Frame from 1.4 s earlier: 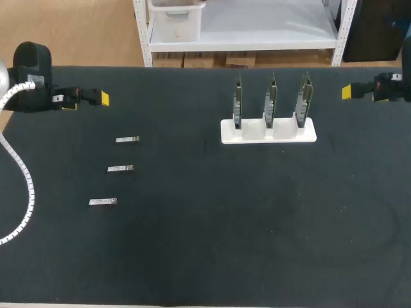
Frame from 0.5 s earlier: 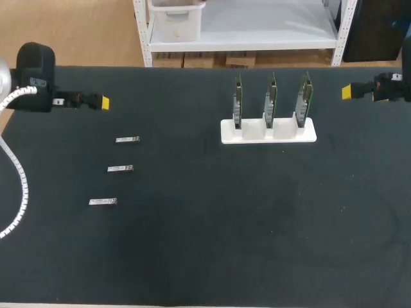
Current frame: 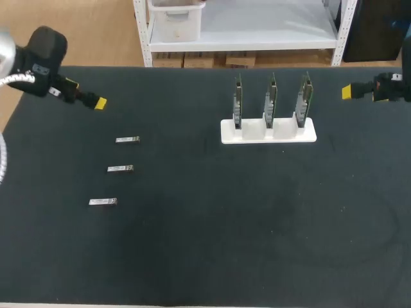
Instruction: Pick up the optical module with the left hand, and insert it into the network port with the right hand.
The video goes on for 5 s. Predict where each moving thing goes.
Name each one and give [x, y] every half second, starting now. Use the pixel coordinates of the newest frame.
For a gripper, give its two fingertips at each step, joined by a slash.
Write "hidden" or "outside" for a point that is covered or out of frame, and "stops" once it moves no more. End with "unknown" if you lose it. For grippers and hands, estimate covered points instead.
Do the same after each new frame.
silver optical module: [128, 139] [128, 139] [128, 139] [128, 139] [128, 139] [128, 139] [128, 139] [128, 140] [131, 131] [137, 100] [143, 67]
robot's left gripper: [76, 90]/[101, 105] [79, 89]/[92, 113] [88, 100]/[94, 127] [101, 111]/[103, 139] [112, 120]/[112, 148] [120, 127]/[119, 154] [119, 130]/[119, 156] [119, 137]/[120, 152] [120, 140]/[120, 143] [128, 102]/[130, 105] [134, 76]/[136, 79]

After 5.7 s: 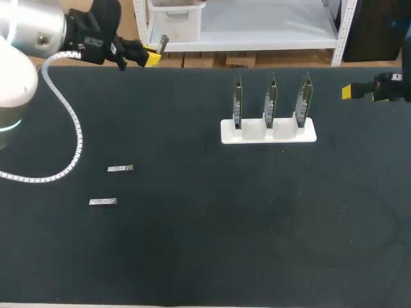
silver optical module: [161, 47] [179, 40] [204, 44] [224, 49] [235, 51] [240, 52] [241, 55] [241, 60] [241, 64] [239, 67] [239, 68]
robot's left gripper: [154, 56]/[156, 59] [173, 49]/[175, 52] [201, 53]/[202, 56] [223, 58]/[223, 61] [235, 59]/[235, 62] [237, 62]/[238, 64] [239, 63]/[239, 65] [240, 67]/[240, 70] [239, 70]/[239, 73] [238, 74]/[238, 77] [237, 76]/[237, 79]

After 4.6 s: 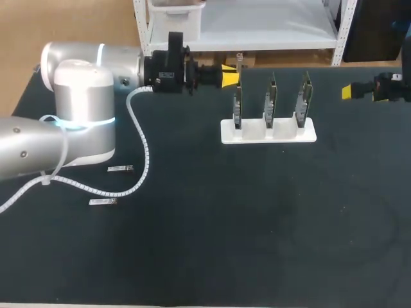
robot's right gripper: [346, 97]/[374, 99] [345, 93]/[373, 94] [343, 73]/[366, 59] [316, 67]/[329, 45] [294, 67]/[298, 46] [282, 67]/[278, 47] [271, 70]/[268, 50] [262, 69]/[257, 48] [251, 71]/[247, 52] [245, 71]/[241, 52] [241, 73]/[237, 54]

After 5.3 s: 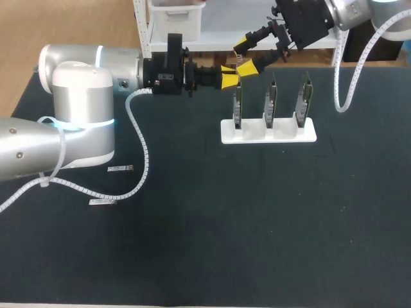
robot's left gripper: [237, 76]/[237, 79] [237, 76]/[237, 79] [237, 76]/[237, 79] [236, 74]/[237, 82] [235, 68]/[238, 90] [227, 72]/[232, 94] [226, 80]/[229, 104] [225, 85]/[227, 109] stops
robot's right gripper: [239, 72]/[235, 53] [238, 70]/[235, 55] [238, 64]/[237, 61] [238, 65]/[238, 62] [240, 66]/[240, 63] [242, 66]/[242, 63] stops

